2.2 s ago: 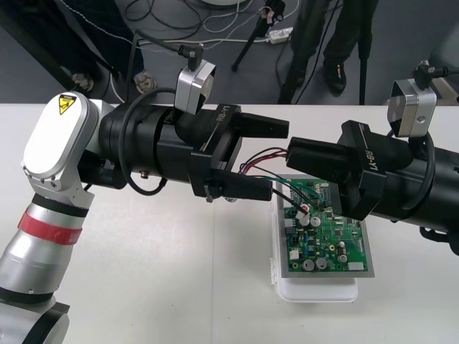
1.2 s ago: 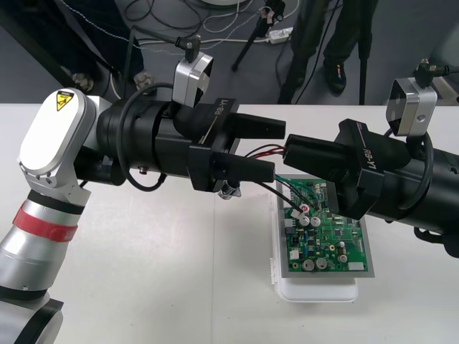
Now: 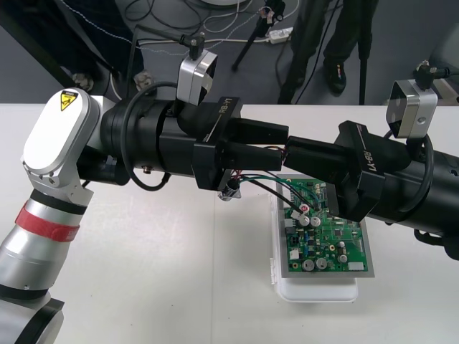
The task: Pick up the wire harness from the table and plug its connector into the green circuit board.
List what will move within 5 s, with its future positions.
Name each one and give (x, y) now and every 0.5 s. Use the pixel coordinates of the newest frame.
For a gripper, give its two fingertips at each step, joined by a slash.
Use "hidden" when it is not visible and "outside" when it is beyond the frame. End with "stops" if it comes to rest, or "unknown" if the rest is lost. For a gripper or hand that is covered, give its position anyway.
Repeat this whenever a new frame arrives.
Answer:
wire harness: (265, 179) (264, 181) (264, 180) (262, 182) (252, 190) (243, 199) (234, 210) (224, 221) (221, 221) (231, 222) (239, 228)
robot's left gripper: (278, 165)/(283, 145) (278, 156)/(279, 155) (278, 156)/(279, 155) (279, 157)/(280, 156) (266, 157)/(267, 156) (246, 177)/(246, 176) (233, 196)/(233, 195) (217, 216)/(217, 215) (218, 217)/(218, 216) (237, 225)/(238, 224) (248, 236)/(248, 235)
robot's right gripper: (285, 151)/(285, 145) (285, 150)/(286, 145) (285, 150)/(285, 145) (285, 172)/(286, 129) (286, 183)/(289, 136) (313, 241)/(309, 179) (380, 266)/(362, 203) (396, 246)/(384, 191) (396, 250)/(381, 201) (384, 251)/(373, 205) (383, 253)/(370, 207)

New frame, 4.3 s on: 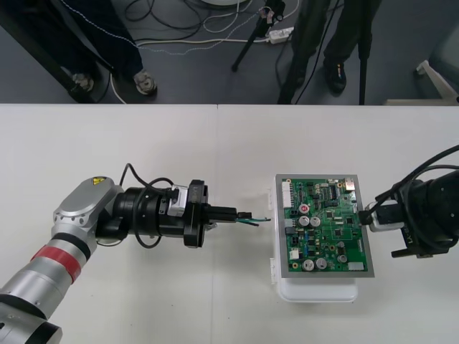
wire harness: (228, 220) (236, 226) (244, 231) (246, 231) (247, 231) (248, 231) stops
robot's left gripper: (232, 220)/(232, 219) (244, 234)/(244, 232) (256, 238)/(256, 237) (259, 233)/(260, 232) (264, 232)/(264, 231) (266, 234)/(266, 233) (266, 236)/(266, 235) (266, 235)/(266, 234) (267, 235)/(267, 233) (269, 235)/(269, 234) (272, 236)/(272, 235)
robot's right gripper: (392, 247)/(378, 200) (383, 253)/(371, 207) (380, 252)/(366, 207) (379, 252)/(364, 207) (378, 251)/(364, 206) (375, 251)/(361, 207) stops

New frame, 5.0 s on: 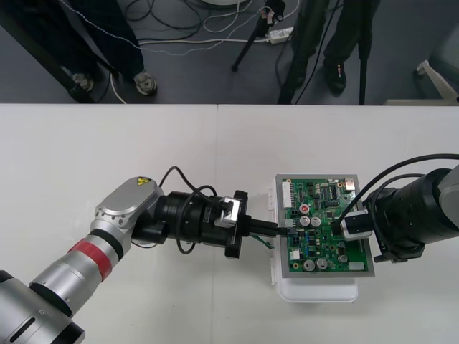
robot's left gripper: (272, 236)/(272, 235) (274, 236)/(274, 235) (273, 244)/(275, 227) (258, 247)/(262, 199) (217, 250)/(221, 205) (153, 267)/(161, 216) (91, 270)/(105, 212) (52, 257)/(74, 196) (44, 255)/(67, 195) stops
robot's right gripper: (375, 252)/(361, 207) (375, 252)/(361, 208) (375, 253)/(360, 208) (375, 252)/(361, 207) (385, 251)/(374, 207) (419, 241)/(412, 195) (413, 225)/(405, 176) (422, 224)/(411, 166) (432, 232)/(420, 171) stops

